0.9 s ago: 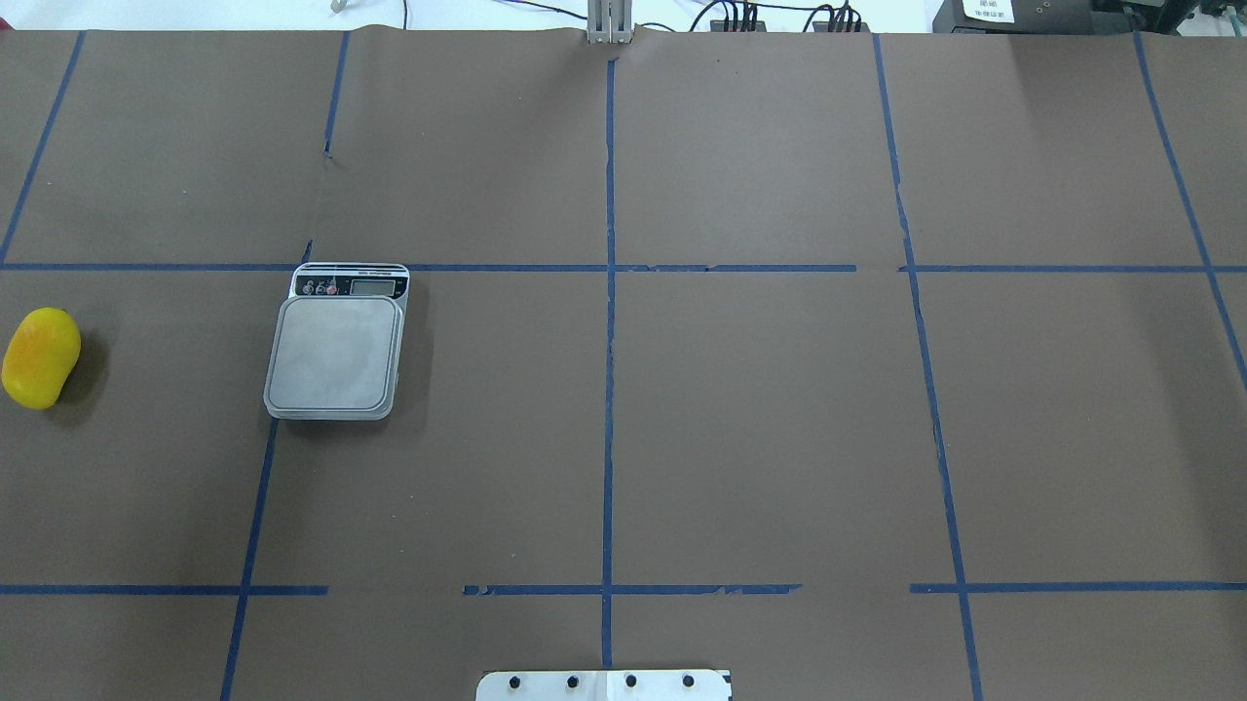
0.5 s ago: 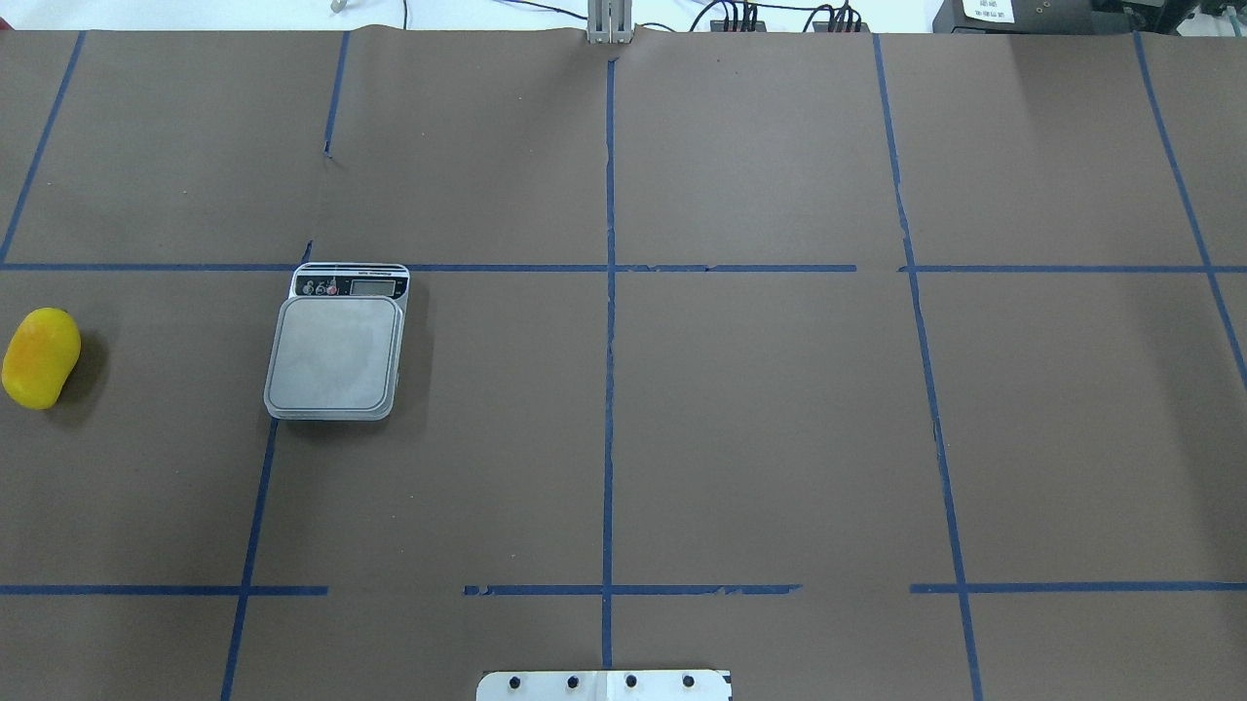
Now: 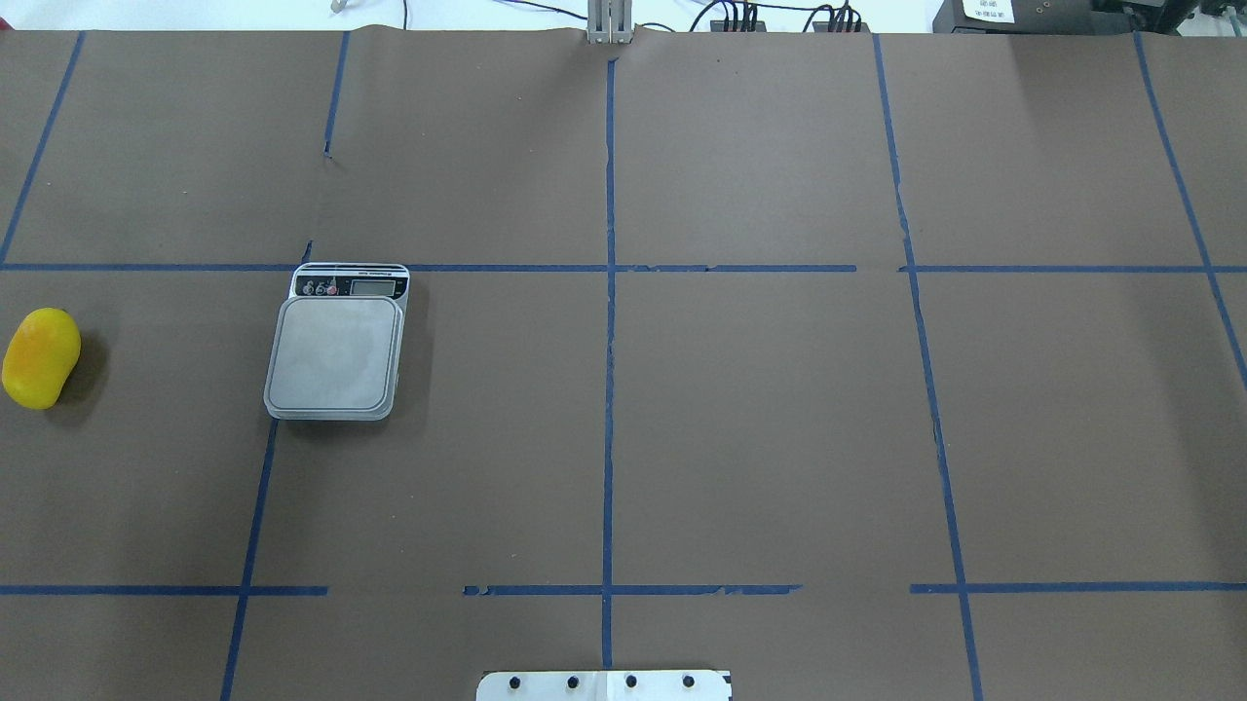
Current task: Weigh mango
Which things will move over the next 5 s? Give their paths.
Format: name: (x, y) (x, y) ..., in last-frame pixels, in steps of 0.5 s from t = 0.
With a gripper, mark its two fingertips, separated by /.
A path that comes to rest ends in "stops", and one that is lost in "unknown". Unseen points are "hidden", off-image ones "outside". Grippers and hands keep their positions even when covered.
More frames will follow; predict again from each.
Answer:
yellow mango: (41, 358) (41, 358) (41, 358) (41, 358) (41, 358) (33, 358) (77, 342) (201, 302) (296, 323) (321, 345) (314, 331)
black robot gripper: outside outside (66, 352)/(1, 355) (72, 361)/(4, 361) (74, 357)/(5, 359) (72, 356)/(1, 360) (113, 336)/(44, 342) (232, 284)/(166, 296) (324, 302)/(261, 318) (350, 322)/(286, 342) (343, 308)/(279, 327)

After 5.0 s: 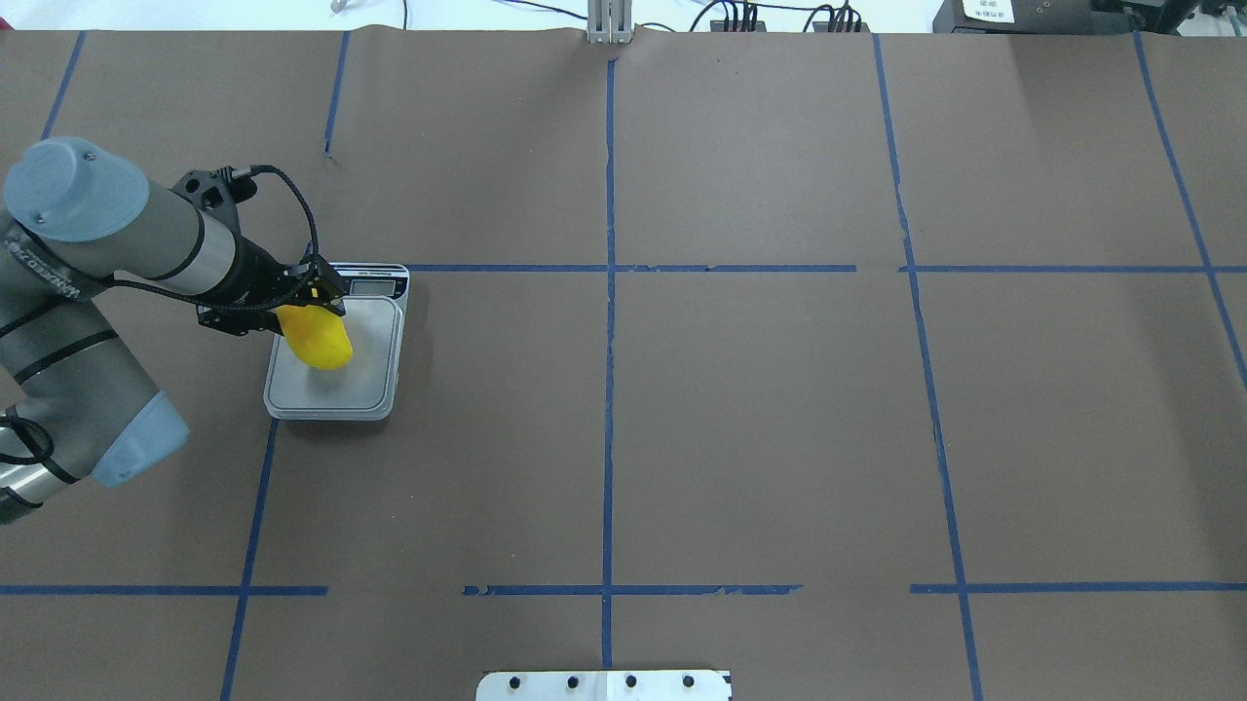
black robot gripper: (343, 308)/(279, 327) (352, 299)/(280, 324) (293, 250)/(216, 267) (109, 167)/(21, 167) outside outside outside outside outside outside outside

